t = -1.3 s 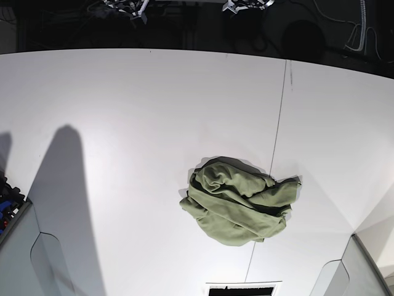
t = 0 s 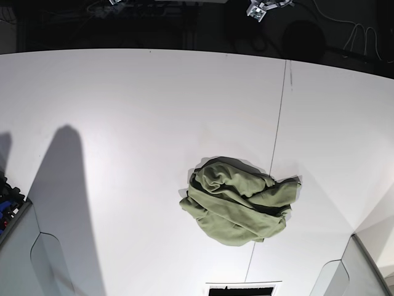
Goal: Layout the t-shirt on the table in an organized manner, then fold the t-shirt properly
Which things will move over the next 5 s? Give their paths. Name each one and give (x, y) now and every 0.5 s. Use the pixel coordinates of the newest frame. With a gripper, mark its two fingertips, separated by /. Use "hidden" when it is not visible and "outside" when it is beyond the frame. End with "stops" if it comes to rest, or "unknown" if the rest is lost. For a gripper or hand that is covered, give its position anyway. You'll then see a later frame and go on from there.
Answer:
olive green t-shirt: (238, 203) (238, 203) (238, 203) (238, 203) (238, 203) (238, 203) (239, 203) (233, 214) (226, 222) (222, 225) (218, 228)
robot's left gripper: (245, 6)/(240, 4) (265, 22)/(252, 12) (274, 71)/(259, 58) (286, 152)/(268, 140) (294, 195)/(276, 188) (296, 203)/(279, 199) (281, 199)/(273, 197) (293, 223)/(291, 223) (314, 252)/(312, 252) (327, 261)/(325, 260) (326, 259)/(324, 258)
robot's right gripper: outside outside (139, 65)/(138, 66) (155, 164)/(141, 170) (188, 212)/(172, 217) (217, 208)/(198, 217) (210, 204)/(207, 205) (201, 230)/(198, 232) (147, 261)/(144, 262) (124, 258)/(121, 259) (134, 270)/(131, 270)

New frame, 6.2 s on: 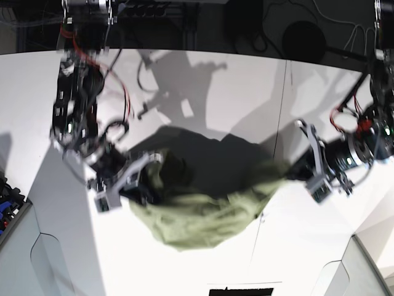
olive green t-shirt: (204, 201) (204, 182) (204, 170) (204, 170) (204, 170) (204, 170) (205, 169) (207, 168) (213, 167) stops
robot's left gripper: (282, 177)/(280, 176) (283, 147)/(272, 132) (298, 181)/(284, 165) (278, 193)/(265, 185) (271, 186)/(258, 180) (270, 187)/(257, 180) (262, 184)/(260, 183) (296, 198)/(295, 197) (316, 193)/(315, 193) (309, 193)/(299, 191) (298, 182)/(289, 178)
robot's right gripper: (151, 211)/(148, 212) (159, 166)/(138, 172) (113, 199)/(91, 199) (119, 174)/(100, 172) (133, 169)/(114, 168) (135, 166)/(116, 166) (134, 166)/(117, 166) (99, 171)/(98, 171) (85, 148)/(83, 148) (86, 152)/(70, 151) (80, 141)/(66, 138)

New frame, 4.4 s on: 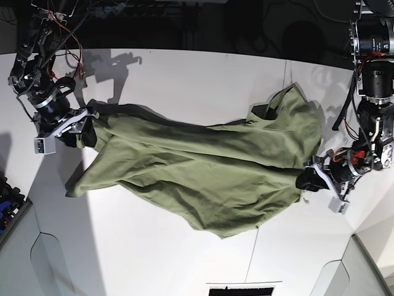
olive green t-shirt: (211, 165) (211, 165) (211, 165) (208, 155) (207, 151) (207, 150) (207, 150) (207, 150) (207, 150) (202, 149) (180, 144)
robot's left gripper: (306, 192)/(295, 189) (307, 180)/(298, 178) (213, 181)/(202, 168) (198, 174)/(187, 162) (198, 174)/(187, 161) (192, 128)/(182, 111) (144, 82)/(138, 61) (138, 85)/(132, 65) (137, 84)/(132, 65) (137, 76)/(137, 75) (152, 42)/(152, 41)
robot's right gripper: (90, 150)/(74, 149) (75, 144)/(61, 141) (104, 140)/(93, 140) (98, 109)/(97, 109) (92, 133)/(72, 134) (61, 150)/(42, 146) (56, 142)/(40, 136) (62, 147)/(48, 140) (65, 158)/(51, 152) (71, 160)/(71, 160) (37, 197)/(36, 197)

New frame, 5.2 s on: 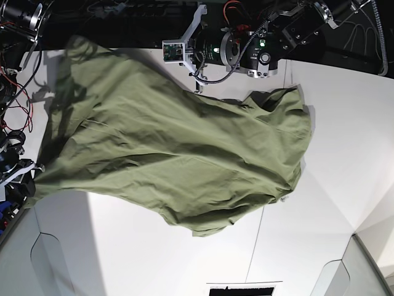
olive green t-shirt: (169, 141) (165, 139) (165, 139) (161, 137) (157, 136) (156, 136) (156, 136) (154, 136) (153, 144) (155, 149) (154, 148)
robot's left gripper: (152, 37)/(152, 36) (182, 101)/(178, 91) (257, 171)/(248, 163) (272, 139)/(263, 131) (277, 133)/(268, 125) (287, 153)/(277, 145) (282, 131)/(279, 129) (276, 110)/(274, 109) (278, 166)/(277, 166) (263, 205)/(257, 202) (206, 144)/(201, 136)
robot's right gripper: (29, 200)/(29, 200) (37, 193)/(20, 185) (63, 137)/(63, 137) (61, 128)/(61, 128) (58, 115)/(58, 115) (50, 153)/(50, 153) (95, 191)/(94, 191) (104, 189)/(104, 189) (100, 177)/(100, 177) (124, 176)/(124, 176) (145, 223)/(145, 223)

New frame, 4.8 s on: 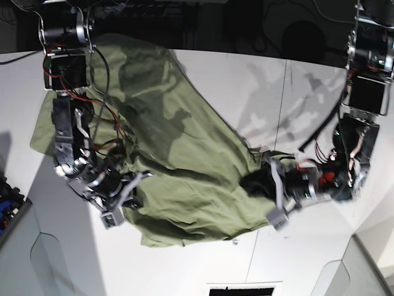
olive green t-shirt: (154, 148) (154, 148) (157, 147) (192, 147) (202, 147) (204, 147) (206, 149) stops
robot's left gripper: (243, 189)/(237, 183) (163, 80)/(160, 72) (206, 111)/(201, 104) (273, 188)/(267, 183) (271, 208)/(265, 203) (199, 182)/(194, 176) (198, 165)/(193, 160) (218, 166)/(212, 161) (214, 158)/(209, 152) (246, 143)/(242, 136) (260, 101)/(255, 93)
robot's right gripper: (136, 211)/(135, 211) (150, 214)/(150, 214) (108, 201)/(108, 201) (119, 168)/(119, 168) (99, 178)/(98, 178) (80, 194)/(80, 194) (83, 183)/(82, 183) (64, 162)/(63, 162) (59, 153)/(59, 153) (76, 193)/(76, 193) (105, 190)/(105, 190)

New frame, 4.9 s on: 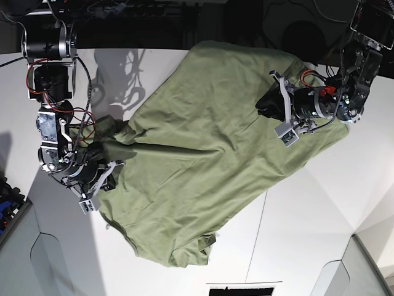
olive green t-shirt: (206, 150) (207, 157) (204, 164) (200, 163) (194, 166) (189, 172) stops
robot's left gripper: (259, 101)/(254, 94) (282, 142)/(276, 135) (285, 171)/(280, 164) (292, 158)/(288, 150) (289, 148)/(285, 141) (297, 173)/(292, 167) (313, 183)/(308, 177) (340, 156)/(335, 152) (335, 143)/(329, 138) (314, 103)/(303, 93) (312, 106)/(300, 97)
robot's right gripper: (110, 192)/(110, 192) (92, 171)/(92, 171) (102, 160)/(102, 160) (74, 183)/(74, 183) (96, 171)/(96, 171) (97, 168)/(96, 168) (59, 186)/(59, 186) (46, 143)/(46, 143) (41, 93)/(41, 93) (45, 93)/(37, 92) (64, 94)/(55, 92)

